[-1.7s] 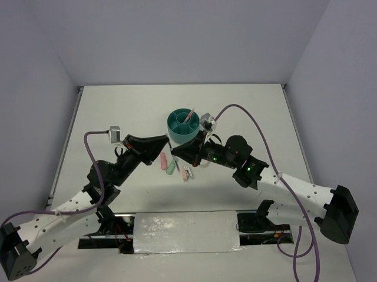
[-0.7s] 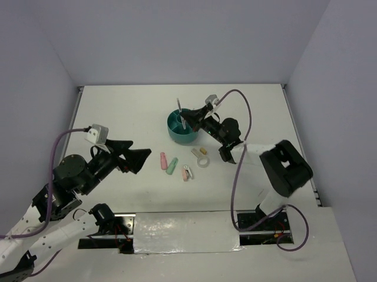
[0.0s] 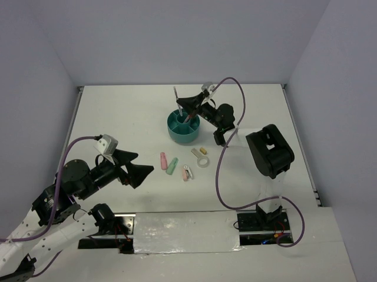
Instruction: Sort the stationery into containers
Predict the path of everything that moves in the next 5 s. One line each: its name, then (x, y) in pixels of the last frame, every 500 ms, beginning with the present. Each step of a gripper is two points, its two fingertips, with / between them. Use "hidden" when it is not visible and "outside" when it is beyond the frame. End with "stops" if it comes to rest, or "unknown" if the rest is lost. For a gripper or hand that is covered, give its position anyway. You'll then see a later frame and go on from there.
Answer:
blue-grey pen: (178, 101) (179, 110) (179, 115) stops
green highlighter: (172, 166) (172, 166) (172, 166) (172, 166) (172, 166) (172, 166) (172, 166) (173, 166) (176, 166) (182, 153) (193, 119)
robot's left gripper: (138, 155)/(153, 167) (138, 155)/(153, 167) (138, 154)/(153, 167) (113, 150)/(135, 147) (102, 154)/(125, 149) (107, 153)/(130, 149) stops
robot's right gripper: (178, 99)/(178, 99) (181, 104)/(182, 103) (180, 115)/(186, 109) (162, 106)/(181, 99) (172, 158)/(185, 155) (168, 156)/(178, 154) (171, 162)/(180, 160) (169, 163)/(176, 162) (172, 164)/(175, 163) (177, 151)/(181, 150) (199, 111)/(202, 110)

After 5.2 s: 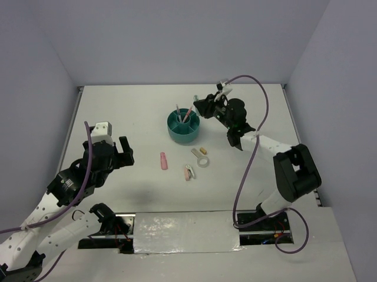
green highlighter: (197, 105) (193, 109) (193, 113) (193, 115) (194, 120) (194, 121) (194, 121) (194, 121) (194, 121) (194, 121) hidden
pink highlighter: (164, 161) (164, 161) (164, 161) (164, 161) (164, 161) (164, 161) (164, 161) (164, 161) (163, 164) (164, 165) (186, 122)
robot's left gripper: (109, 152)/(132, 150) (110, 152)/(133, 150) (111, 152)/(134, 150) (112, 152)/(134, 150) (111, 151)/(134, 150) (103, 154)/(126, 149) (89, 157)/(111, 148) (91, 156)/(114, 148) (92, 156)/(114, 148) stops
robot's right gripper: (195, 102)/(198, 101) (191, 105)/(193, 104) (190, 109)/(193, 108) (192, 111)/(194, 110) (189, 112)/(196, 109) (161, 112)/(179, 106) (158, 165)/(176, 157) (158, 162)/(173, 156) (162, 163)/(163, 162) (161, 163)/(164, 161) (187, 119)/(190, 117)

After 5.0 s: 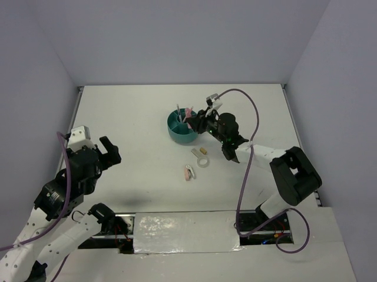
pink highlighter: (188, 118) (191, 112) (191, 113) (194, 123) stops
small yellow eraser: (203, 151) (203, 151) (203, 151) (203, 151) (203, 151) (203, 151) (203, 151) hidden hidden hidden (191, 104)
robot's right gripper: (187, 117)/(191, 116) (190, 111)/(193, 110) (190, 113)/(193, 112) (189, 114)/(197, 111) (188, 111)/(203, 106) (204, 131)/(215, 129) (201, 151)/(208, 147) (200, 150)/(205, 148) (205, 144)/(206, 143) (204, 101)/(206, 100) (190, 101)/(191, 100)

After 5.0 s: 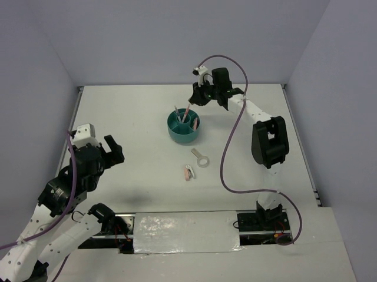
beige eraser: (196, 153) (196, 153) (196, 153) (196, 153) (196, 153) (196, 153) hidden hidden hidden hidden (192, 102)
robot's right gripper: (191, 100)/(191, 100) (187, 106)/(188, 105) (186, 110)/(188, 108) (190, 106)/(195, 103) (194, 123)/(202, 117) (190, 151)/(197, 144) (191, 156)/(197, 150) (191, 153)/(193, 151) (197, 124)/(200, 122) (203, 88)/(205, 87) (188, 98)/(189, 97)

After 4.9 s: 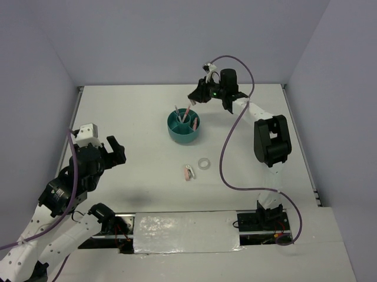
beige eraser: (192, 100) (190, 108) (189, 112) hidden hidden hidden hidden hidden hidden hidden hidden
clear tape roll: (204, 163) (204, 163) (204, 163) (204, 163) (204, 163) (204, 163) (204, 163) (196, 144) (176, 114) (172, 113) (167, 114)
robot's left gripper: (100, 151)/(123, 146) (100, 151)/(123, 146) (100, 151)/(123, 146) (101, 151)/(123, 147) (100, 151)/(123, 147) (99, 151)/(122, 146) (100, 151)/(122, 147) (100, 151)/(122, 147) (99, 151)/(121, 147) (99, 151)/(121, 146) (116, 146)/(134, 144)
robot's right gripper: (188, 96)/(190, 95) (186, 103)/(188, 102) (183, 109)/(186, 107) (184, 106)/(189, 103) (207, 105)/(226, 105) (209, 153)/(219, 152) (206, 163)/(213, 161) (209, 152)/(209, 152) (181, 102)/(181, 102) (180, 107)/(180, 107) (170, 113)/(170, 113)

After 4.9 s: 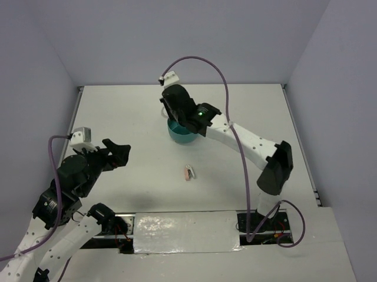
clear tape roll: (168, 112) (164, 127) (161, 136) (163, 135) (159, 132) (161, 120) (165, 112) (168, 114) (168, 116) (171, 121) (173, 124)
robot's left gripper: (111, 148)/(130, 145) (145, 135)/(155, 138) (153, 134)/(161, 136) (157, 135)/(160, 135) (152, 133)/(155, 134) (155, 121)/(159, 121) (164, 107)/(168, 106) (166, 112)/(170, 112) (165, 114)/(169, 114) (164, 116)/(170, 115) (156, 117)/(172, 114)
robot's right gripper: (172, 108)/(172, 108) (165, 130)/(165, 130) (164, 132)/(164, 132) (167, 130)/(167, 130) (158, 134)/(172, 126) (200, 126)/(217, 121) (210, 136)/(228, 131) (218, 135)/(236, 130) (221, 132)/(241, 127) (219, 131)/(239, 126) (215, 130)/(234, 126)

